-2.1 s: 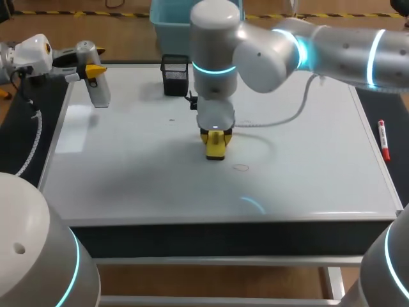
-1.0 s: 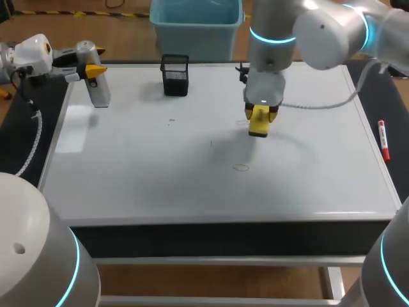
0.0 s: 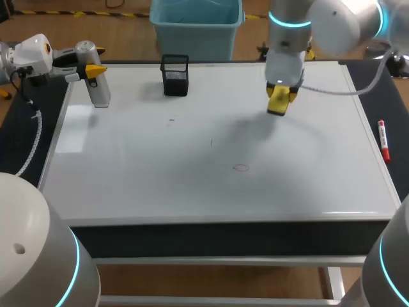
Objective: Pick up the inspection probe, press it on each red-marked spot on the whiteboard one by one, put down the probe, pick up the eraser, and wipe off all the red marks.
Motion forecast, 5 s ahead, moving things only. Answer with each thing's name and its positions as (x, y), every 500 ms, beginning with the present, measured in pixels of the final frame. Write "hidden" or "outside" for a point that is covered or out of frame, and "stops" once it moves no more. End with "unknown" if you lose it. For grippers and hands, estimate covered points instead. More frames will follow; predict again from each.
silver inspection probe: (93, 74) (93, 74) (93, 74) (93, 74) (104, 75) (138, 81) (184, 96) (218, 98) (235, 98) (243, 98) (242, 96)
yellow whiteboard eraser: (279, 100) (299, 97) (319, 94) (328, 94) stops
robot's left gripper: (100, 58) (100, 58) (100, 58) (100, 58) (103, 60) (145, 66) (195, 82) (229, 84) (250, 83) (254, 83) (255, 82)
robot's right gripper: (282, 97) (308, 92) (327, 92) (331, 94) stops

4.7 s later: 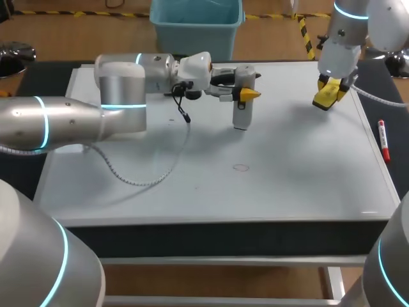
silver inspection probe: (243, 97) (242, 96) (245, 95) (245, 95) (245, 95) (244, 96) (243, 93) (225, 83) (186, 81) (146, 86) (133, 89)
yellow whiteboard eraser: (328, 94) (328, 94) (328, 94) (328, 94) (328, 94) (328, 94) (328, 94) (328, 94) (328, 94) (328, 94) (302, 101)
robot's left gripper: (255, 82) (253, 81) (257, 80) (257, 81) (256, 82) (256, 83) (256, 82) (238, 67) (193, 65) (153, 71) (130, 75)

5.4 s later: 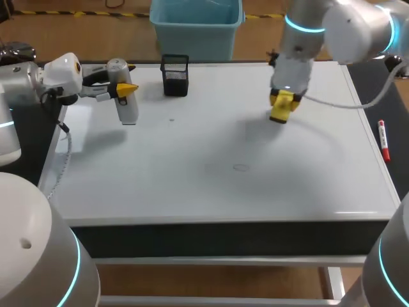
yellow whiteboard eraser: (282, 107) (249, 118) (237, 120) (239, 121) (247, 123) (266, 121) (256, 117) (235, 125) (243, 125) (253, 124) (267, 118)
robot's right gripper: (284, 105) (249, 114) (238, 117) (240, 119) (249, 120) (268, 118) (258, 113) (235, 121) (238, 124) (256, 122) (271, 115)

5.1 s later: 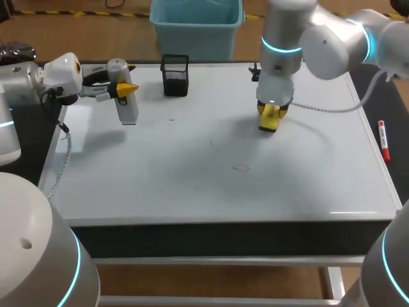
silver inspection probe: (123, 91) (123, 91) (123, 91) (123, 91) (123, 91) (134, 95) (161, 104) (199, 120) (238, 136) (242, 138) (243, 140)
yellow whiteboard eraser: (270, 117) (284, 100) (285, 99) (302, 98) (319, 98) (326, 97) stops
robot's left gripper: (130, 75) (130, 75) (130, 75) (130, 75) (130, 75) (131, 76) (172, 92) (218, 112) (249, 124) (256, 129) (256, 130)
robot's right gripper: (272, 113) (287, 96) (288, 96) (315, 94) (328, 95) stops

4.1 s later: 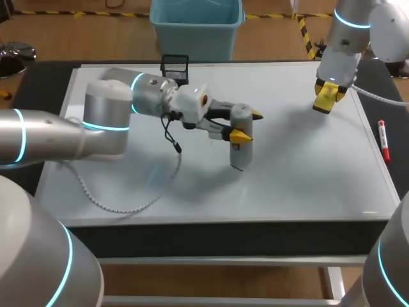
silver inspection probe: (241, 137) (242, 139) (243, 140) (244, 141) (241, 136) (231, 122) (187, 103) (152, 97) (134, 93) (125, 90) (125, 90)
yellow whiteboard eraser: (326, 97) (326, 97) (326, 97) (326, 97) (326, 97) (326, 97) (326, 97) (326, 97) (326, 97) (320, 102) (297, 121)
robot's left gripper: (253, 125) (256, 130) (256, 131) (257, 130) (258, 130) (244, 110) (198, 88) (159, 81) (139, 76) (132, 73) (133, 73)
robot's right gripper: (329, 95) (329, 95) (329, 95) (329, 95) (329, 95) (329, 95) (329, 95) (329, 95) (329, 95) (329, 95) (308, 107)

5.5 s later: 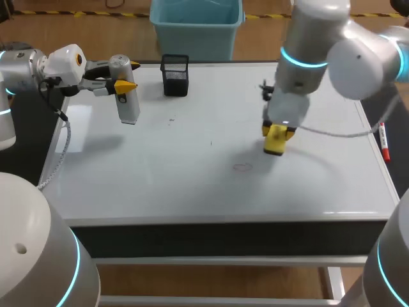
yellow whiteboard eraser: (276, 139) (252, 149) (228, 159) (231, 163) (233, 168) (241, 170) (254, 169) (266, 163) (276, 140) (278, 135) (281, 115)
robot's right gripper: (278, 135) (242, 148) (230, 154) (232, 163) (234, 164) (239, 166) (258, 166) (267, 161) (278, 134) (280, 134) (282, 111)

